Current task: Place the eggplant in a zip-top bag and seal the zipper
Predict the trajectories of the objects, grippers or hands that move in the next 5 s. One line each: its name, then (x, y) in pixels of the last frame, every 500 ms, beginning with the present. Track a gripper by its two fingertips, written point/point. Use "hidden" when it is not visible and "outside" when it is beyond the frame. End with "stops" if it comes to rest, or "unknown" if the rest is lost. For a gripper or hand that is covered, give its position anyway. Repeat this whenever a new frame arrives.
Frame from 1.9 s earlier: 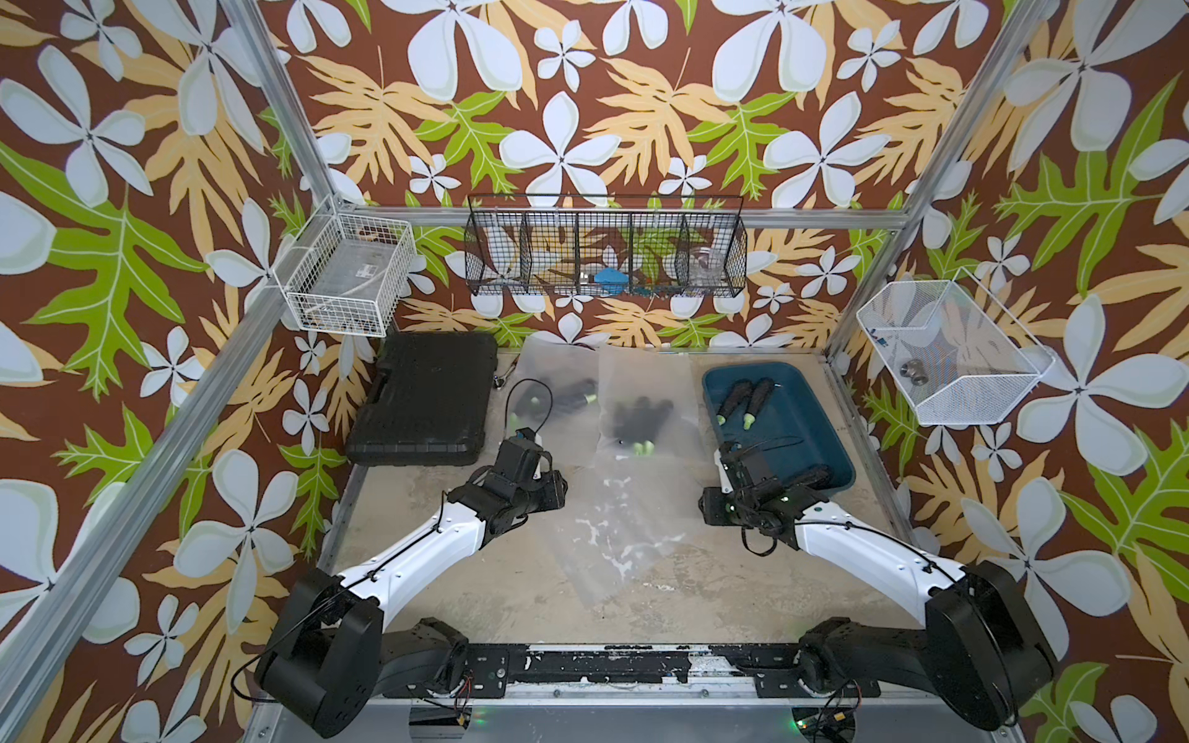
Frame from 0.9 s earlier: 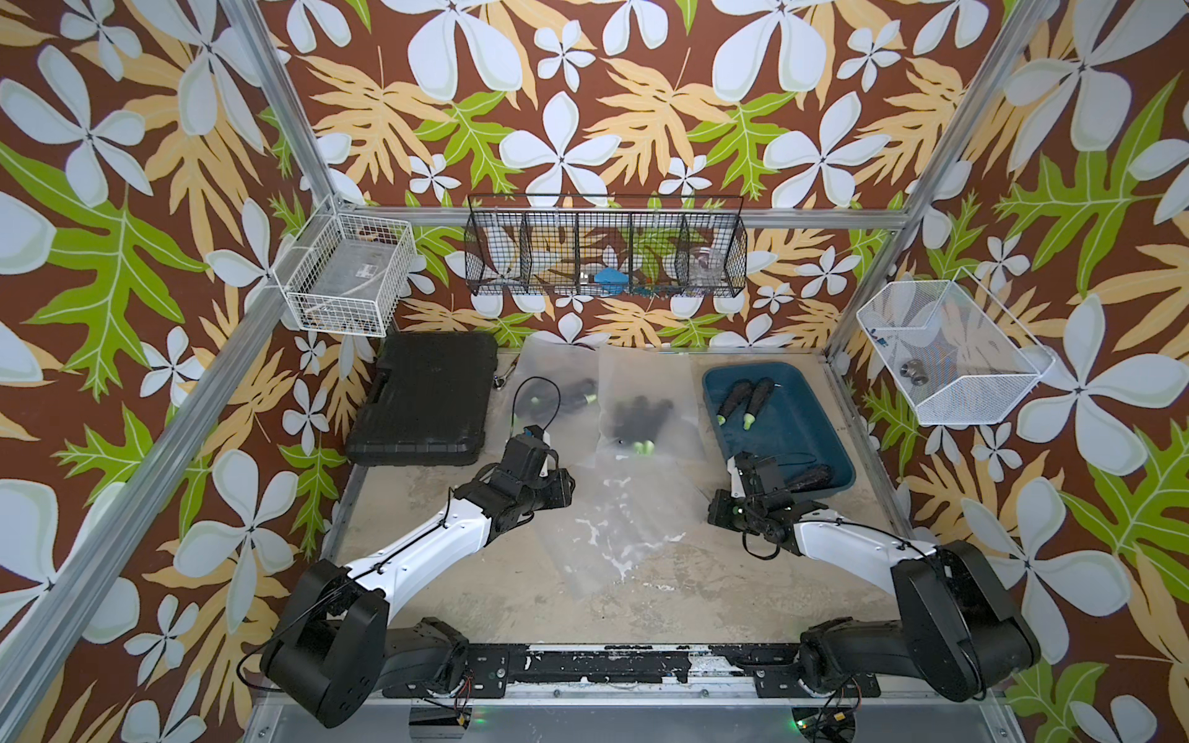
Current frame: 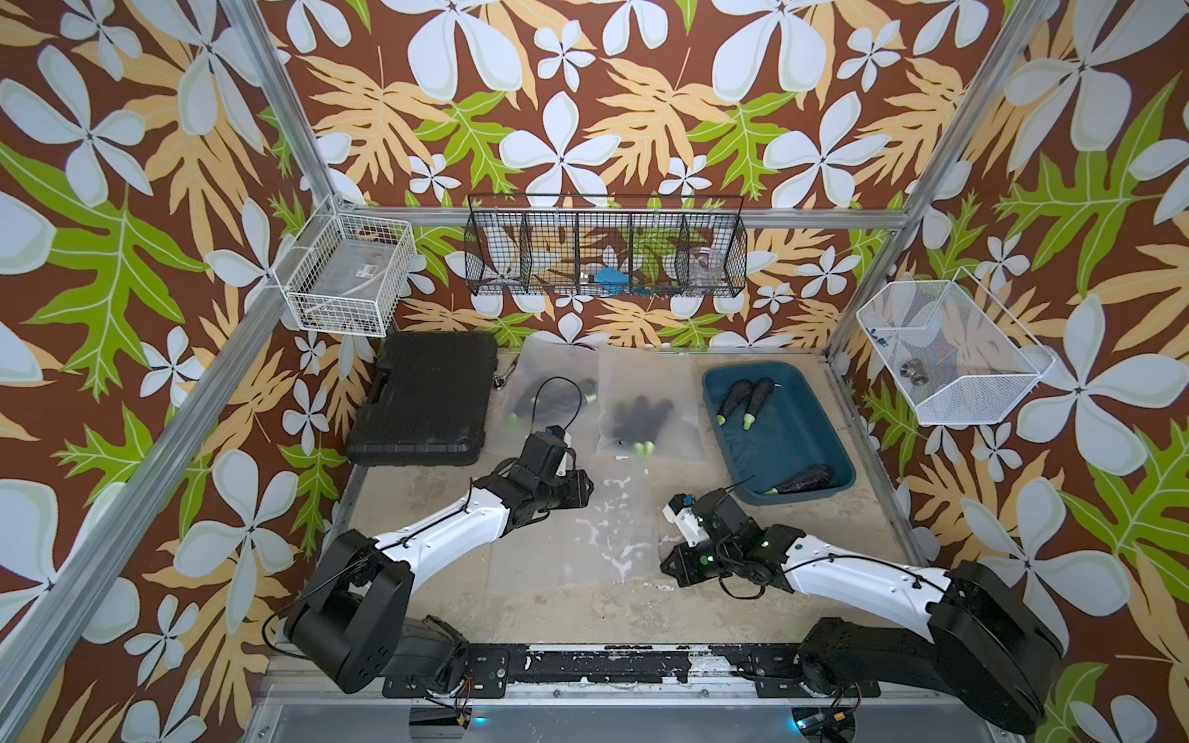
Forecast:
robot's left gripper: (572, 489)/(592, 487) (589, 493)/(609, 492) (590, 512)/(602, 511) (588, 524)/(597, 524) (588, 525)/(596, 525) (588, 525)/(596, 525) (589, 525)/(597, 525) (600, 515)/(611, 514) (614, 490)/(630, 489) (611, 496)/(624, 494) (610, 503)/(617, 502)
robot's right gripper: (663, 568)/(663, 568) (663, 518)/(675, 517) (646, 500)/(655, 499) (642, 503)/(647, 503) (644, 501)/(654, 501) (643, 502)/(646, 503) (639, 507)/(642, 508) (630, 523)/(630, 523) (633, 511)/(633, 511) (619, 517)/(620, 517) (620, 517)/(620, 517)

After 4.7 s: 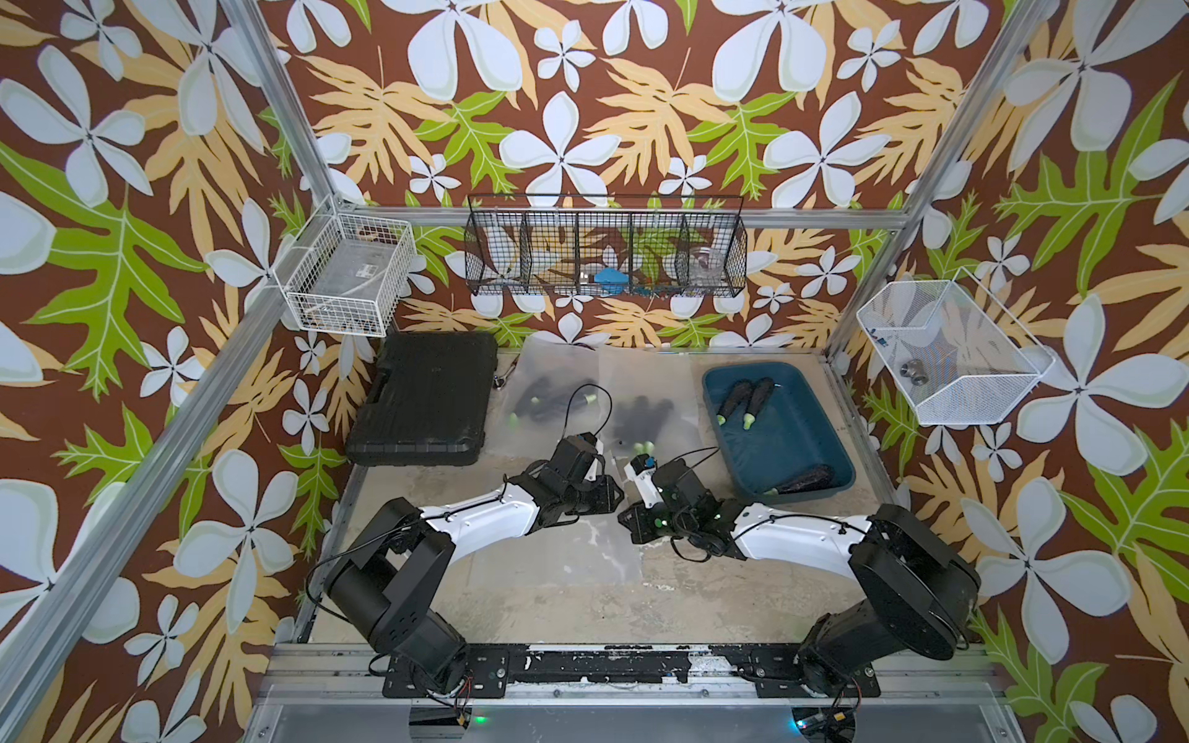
robot's left gripper: (610, 498)/(623, 496) (611, 503)/(615, 503) (615, 500)/(620, 500) (618, 497)/(618, 497) (618, 497)/(618, 497) (613, 491)/(613, 491) (610, 499)/(622, 500) (619, 493)/(619, 493) (620, 498)/(620, 498) (629, 488)/(629, 488) (636, 487)/(636, 487)
robot's right gripper: (619, 518)/(619, 518) (619, 515)/(619, 515) (615, 519)/(615, 519) (628, 505)/(636, 503) (622, 508)/(635, 504) (630, 513)/(630, 513) (622, 512)/(622, 512) (632, 502)/(632, 502) (626, 494)/(640, 493) (719, 420)/(738, 426) (747, 410)/(766, 416)

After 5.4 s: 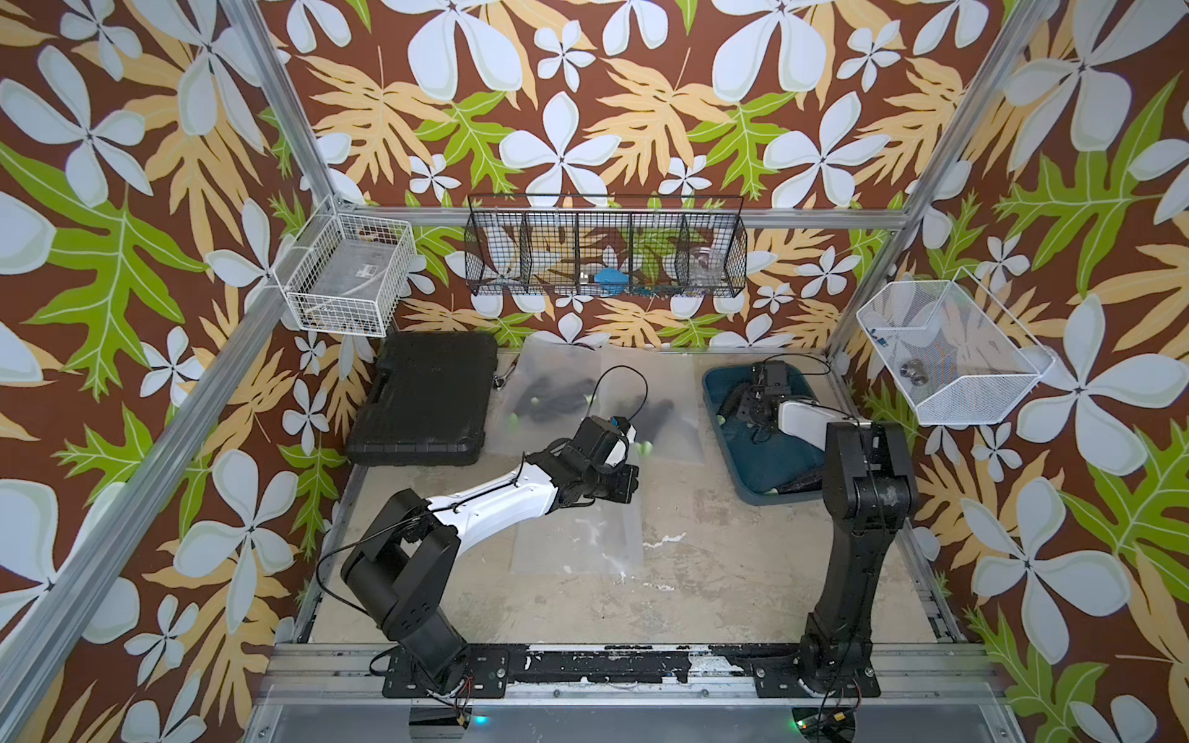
dark eggplant with green stem: hidden (758, 403) (701, 426) (668, 492) (654, 526) (656, 521) (653, 507) (641, 497) stops
robot's right gripper: (749, 408)/(767, 414) (756, 416)/(762, 418) (708, 429)/(714, 430) (676, 511)/(680, 511) (663, 549)/(668, 549) (669, 539)/(674, 538) (660, 521)/(665, 520) (647, 503)/(656, 502) (657, 462)/(674, 461) (718, 413)/(737, 420) (723, 395)/(740, 403)

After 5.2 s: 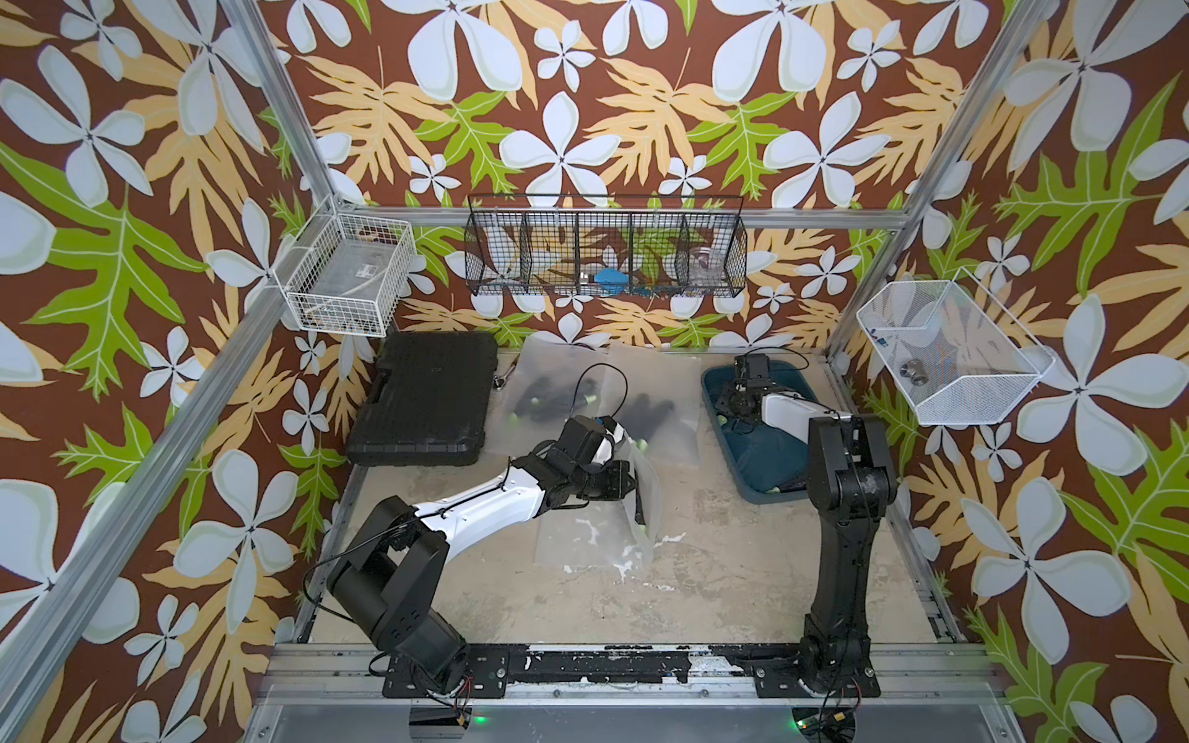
dark eggplant with green stem: (732, 399) (747, 388) (672, 435) (660, 502) (665, 502) (658, 488) (651, 486) (644, 490) stops
robot's right gripper: (722, 401)/(736, 407) (739, 389)/(750, 393) (667, 439)/(676, 439) (654, 509)/(662, 508) (658, 509)/(668, 509) (652, 485)/(670, 486) (655, 497)/(658, 497) (696, 443)/(713, 448) (774, 451)/(796, 461) (792, 460)/(818, 470) (795, 468)/(819, 478)

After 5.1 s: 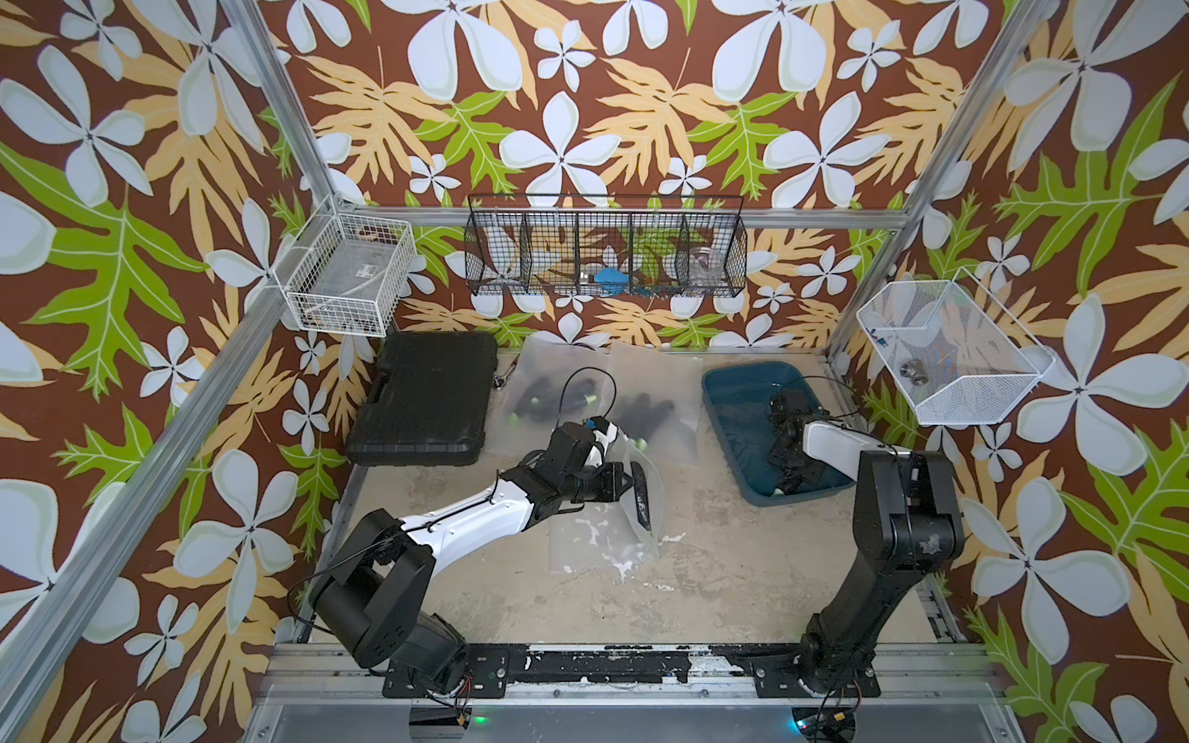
clear zip-top bag: (600, 503) (600, 503) (602, 502) (603, 502) (602, 502) (606, 503) (615, 502) (617, 502) (618, 501) stops
dark eggplant with pale stem: (795, 474) (773, 459) (769, 455) (726, 431) (661, 474) (660, 495) (660, 479) stops
robot's left gripper: (632, 482)/(632, 482) (630, 479)/(630, 479) (633, 474)/(633, 474) (635, 472)/(635, 472) (631, 473)/(632, 473) (635, 479)/(635, 479) (650, 485)/(650, 485) (647, 476)/(647, 476) (647, 474)/(647, 474) (635, 465)/(646, 465) (600, 424)/(615, 429)
robot's right gripper: (790, 464)/(813, 475) (765, 449)/(786, 456) (763, 457)/(775, 462) (708, 404)/(720, 405) (645, 486)/(653, 484) (651, 500)/(661, 499) (649, 483)/(660, 482) (651, 464)/(670, 460) (672, 469)/(687, 463) (670, 461)/(670, 461) (670, 461)/(670, 461)

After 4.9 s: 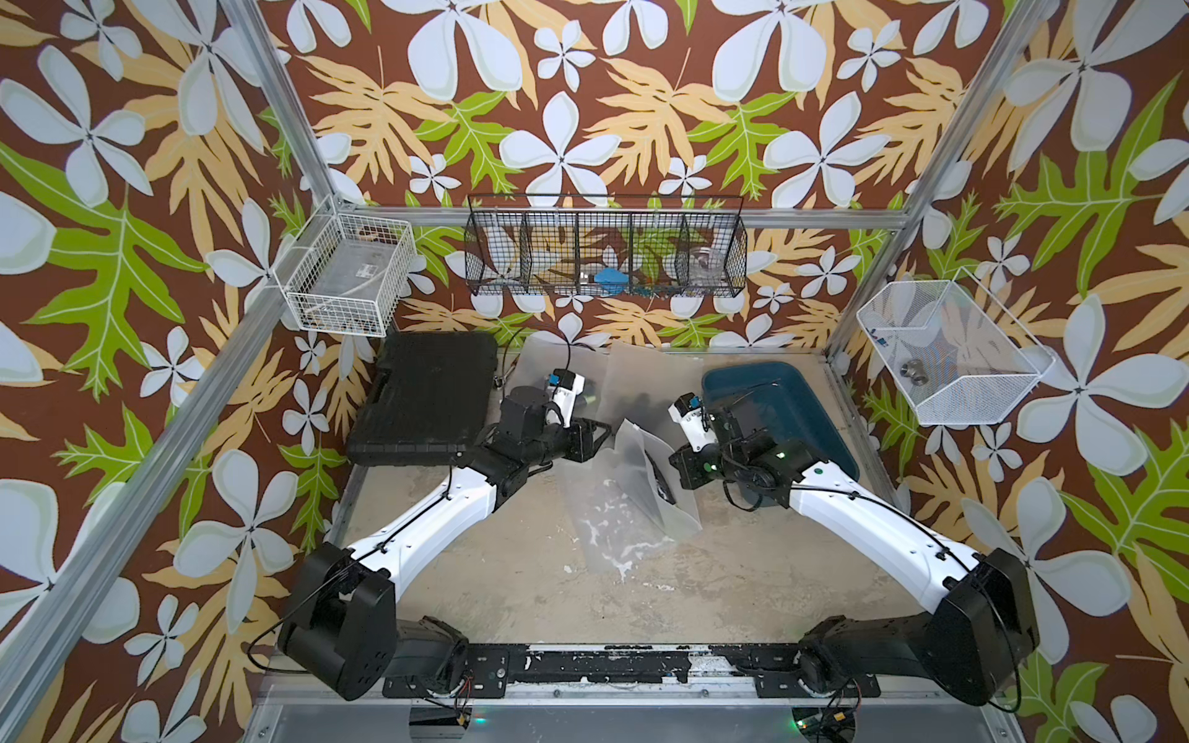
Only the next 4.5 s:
robot's left gripper: (597, 426)/(611, 429) (612, 424)/(626, 432) (626, 427)/(634, 435) stops
robot's right gripper: (670, 461)/(670, 461) (668, 462)/(668, 462) (666, 461)/(666, 461) (665, 460)/(665, 460) (669, 427)/(683, 419) (637, 422)/(647, 414) (630, 430)/(636, 424) (631, 432)/(633, 430) (630, 435)/(630, 435) (640, 439)/(641, 439)

